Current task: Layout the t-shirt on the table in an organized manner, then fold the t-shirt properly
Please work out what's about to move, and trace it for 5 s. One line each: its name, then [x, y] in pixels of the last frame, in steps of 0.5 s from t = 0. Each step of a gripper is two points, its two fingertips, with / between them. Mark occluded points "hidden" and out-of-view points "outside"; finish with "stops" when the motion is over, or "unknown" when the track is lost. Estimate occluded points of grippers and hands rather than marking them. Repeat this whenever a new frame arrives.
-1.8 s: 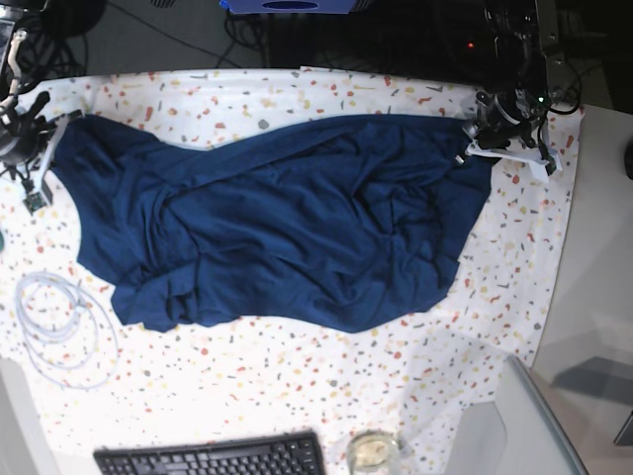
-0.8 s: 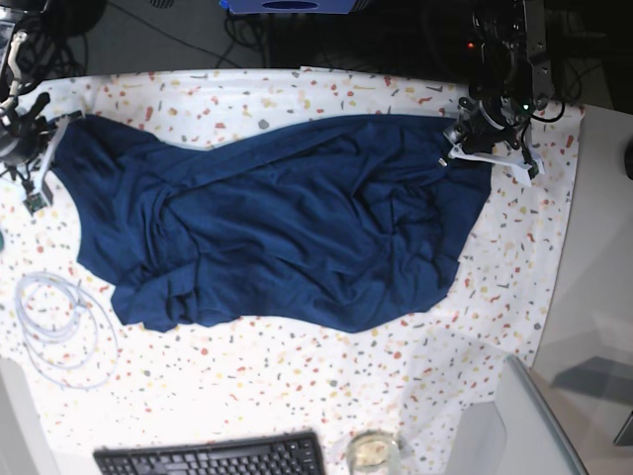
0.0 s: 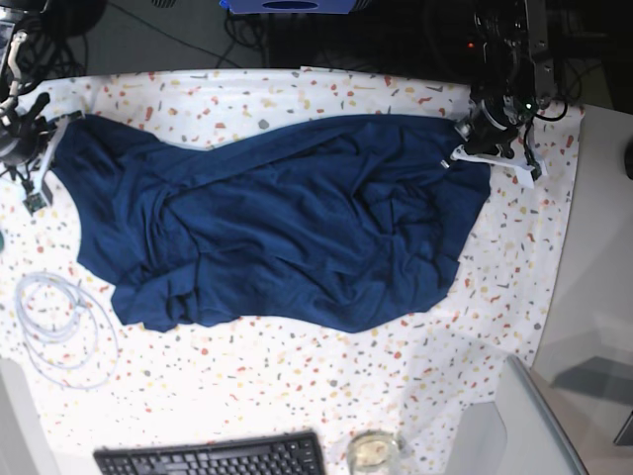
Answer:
dark blue t-shirt: [283, 224] [283, 222] [283, 221] [289, 212] [292, 208] [291, 209] [289, 210] [286, 246] [288, 249] stops
robot's left gripper: [477, 151]/[476, 152] [491, 148]/[491, 149] [495, 133]/[494, 134] [509, 96]/[508, 97] [509, 61]/[499, 71] [511, 113]/[501, 124] [448, 186]/[448, 186] [452, 251]/[452, 251] [462, 225]/[462, 225] [501, 107]/[485, 128] [472, 128]/[461, 139]
robot's right gripper: [52, 171]/[52, 171] [52, 171]/[51, 171] [82, 178]/[82, 178] [128, 178]/[127, 178] [144, 185]/[144, 185] [131, 205]/[131, 206] [127, 211]/[126, 211] [130, 254]/[130, 254] [118, 258]/[118, 258] [124, 230]/[123, 230] [129, 223]/[129, 224]

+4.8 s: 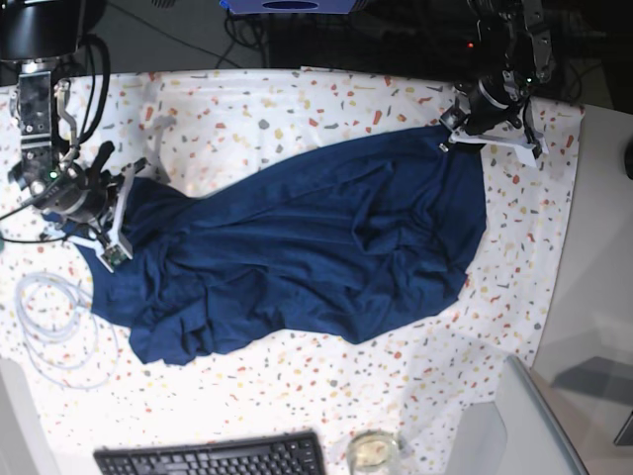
robot's left gripper: [483, 123]/[465, 142] [477, 133]/[467, 144] [486, 138]/[468, 156] [481, 135]/[470, 147] [482, 131]/[466, 147] [469, 137]/[469, 137] [490, 154]/[471, 166] [495, 138]/[475, 148] [481, 134]/[461, 142] [471, 142]/[470, 143] [476, 155]/[475, 156]
robot's right gripper: [124, 226]/[124, 226] [128, 220]/[128, 221] [128, 221]/[128, 221] [128, 222]/[128, 222] [128, 223]/[128, 223] [128, 223]/[128, 223] [128, 223]/[128, 223] [135, 223]/[135, 223] [136, 223]/[135, 223] [136, 222]/[135, 222] [73, 222]/[35, 219]

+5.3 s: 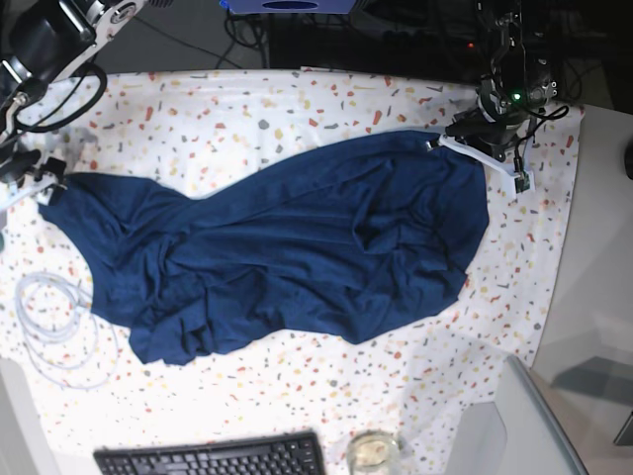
dark blue t-shirt: [292, 249] [292, 249] [290, 249] [249, 253] [236, 344] [198, 415] [169, 391] [229, 283] [244, 242] [247, 250] [249, 304]
robot's left gripper: [478, 156]/[476, 156] [480, 156]/[478, 157] [481, 157]/[479, 157] [506, 247]/[504, 248] [521, 422]/[520, 423] outside [498, 414]/[497, 415] [523, 177]/[522, 178] [529, 143]/[528, 143] [530, 144]/[528, 145] [577, 212]/[576, 212]
robot's right gripper: [50, 205]/[21, 191] [71, 202]/[45, 185] [79, 190]/[75, 187] outside outside outside outside [58, 185]/[56, 185] [51, 145]/[50, 145] [50, 143]/[49, 143] [1, 226]/outside

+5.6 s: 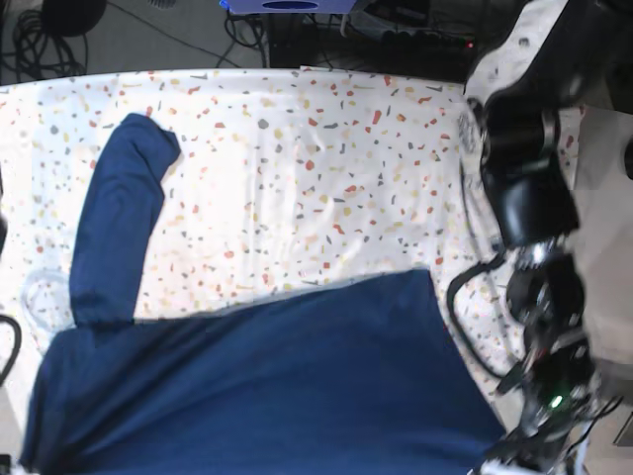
dark blue t-shirt: [252, 366] [235, 350] [231, 346] [227, 344] [223, 342] [223, 343] [224, 345] [225, 345] [225, 345] [225, 334] [225, 321]
coiled white cable: [67, 327] [67, 327] [67, 327] [67, 327] [67, 327] [67, 327] [67, 327] [67, 327] [67, 327] [66, 321] [64, 314]
robot's left gripper: [540, 467]/[539, 468] [508, 454]/outside [490, 261]/[490, 261] [554, 150]/[554, 150] [571, 151]/[571, 151] [566, 152]/[566, 153] [534, 168]/[534, 168] [563, 145]/[563, 145] [572, 140]/[572, 140] [571, 139]/[571, 139] [560, 149]/[560, 149]
robot's right gripper: outside [28, 407]/outside [96, 285]/[53, 288] [95, 235]/[93, 236] [46, 140]/[44, 140] [67, 142]/[65, 142] [76, 195]/[39, 206] [166, 272]/[138, 291] [173, 284]/[145, 298] [161, 252]/[160, 252] [164, 180]/[163, 181]

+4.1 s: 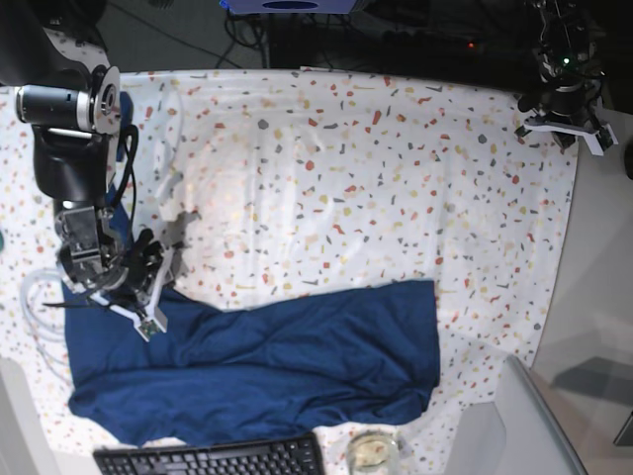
dark blue t-shirt: [225, 345] [225, 332] [225, 318] [225, 307] [233, 300] [266, 276] [263, 285] stops
coiled white cable: [67, 327] [65, 319] [64, 312] [62, 307] stops
robot's left gripper: [571, 139]/[571, 139] [570, 142]/[569, 142] [538, 164]/[537, 165] [487, 261]/[447, 280] [422, 291]/[415, 293] [488, 200]/[487, 201] [446, 254]/[430, 270] [447, 293]/[424, 317] [492, 199]/[470, 220] [476, 236]/[453, 255] [469, 228]/[446, 247]
robot's right gripper: [168, 285]/[152, 293] [169, 231]/[168, 232] [164, 180]/[163, 181] [163, 180]/[162, 181] [162, 181]/[161, 181] [157, 178]/[156, 179] [151, 208]/[150, 209] stops

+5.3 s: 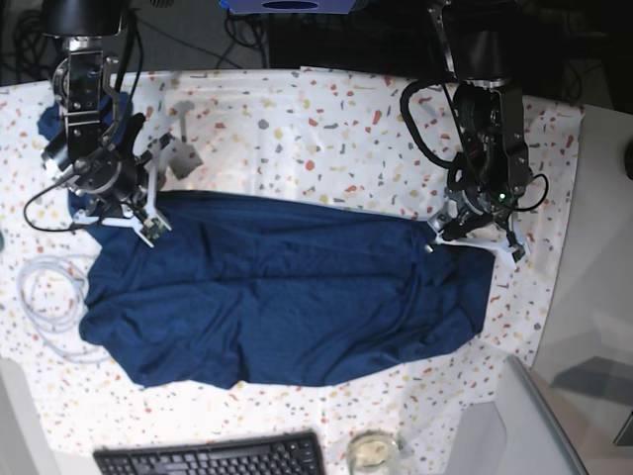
dark blue t-shirt: [262, 287] [262, 287] [262, 287] [262, 287] [263, 287] [279, 266] [283, 255] [283, 243] [268, 279] [250, 328] [232, 376]
robot's left gripper: [479, 221]/[456, 242] [465, 232]/[459, 238] [462, 231]/[455, 238] [462, 228]/[449, 240] [468, 245]/[467, 245] [522, 159]/[521, 160] [526, 142]/[526, 143] [548, 130]/[548, 131] [556, 154]/[556, 155] [523, 403]/[522, 404] [546, 416]/[546, 417]
robot's right gripper: [149, 210]/[148, 211] [149, 217]/[148, 217] [149, 217]/[148, 217] [151, 212]/[150, 213] [151, 213]/[150, 214] [125, 213]/[124, 213] [118, 175]/[117, 175] [158, 151]/[156, 151] [168, 166]/[167, 167] [101, 405]/[100, 406] [70, 383]/[69, 384]

